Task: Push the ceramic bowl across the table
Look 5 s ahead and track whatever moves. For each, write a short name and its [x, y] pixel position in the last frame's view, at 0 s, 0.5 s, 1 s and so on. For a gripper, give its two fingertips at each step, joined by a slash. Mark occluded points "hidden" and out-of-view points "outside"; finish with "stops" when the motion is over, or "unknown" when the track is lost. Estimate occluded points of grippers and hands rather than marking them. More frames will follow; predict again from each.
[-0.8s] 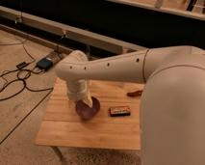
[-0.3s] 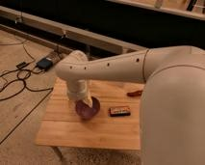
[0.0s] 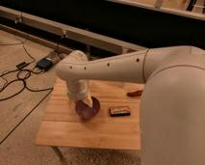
purple ceramic bowl: [88, 108] [88, 108] [88, 108] [88, 108] [88, 108] [88, 108] [88, 108] [88, 108] [88, 108] [86, 111] [83, 119]
robot's right gripper: [72, 109]/[92, 107] [72, 109]/[92, 107] [72, 109]/[92, 107] [72, 109]/[92, 107] [78, 105]/[97, 103] [87, 101]/[104, 100] [92, 99]/[109, 98] [95, 94]/[111, 95] [96, 96]/[112, 96] [92, 99]/[107, 99] [86, 107]/[102, 106]

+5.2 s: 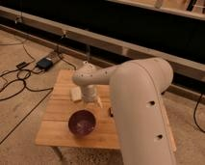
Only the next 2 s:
purple ceramic bowl: [82, 123] [79, 136] [83, 159] [87, 163] [93, 161]
robot's right gripper: [85, 112]/[101, 110] [78, 123]/[96, 120] [72, 140]/[92, 137] [72, 134]/[92, 131] [76, 116]/[95, 114]

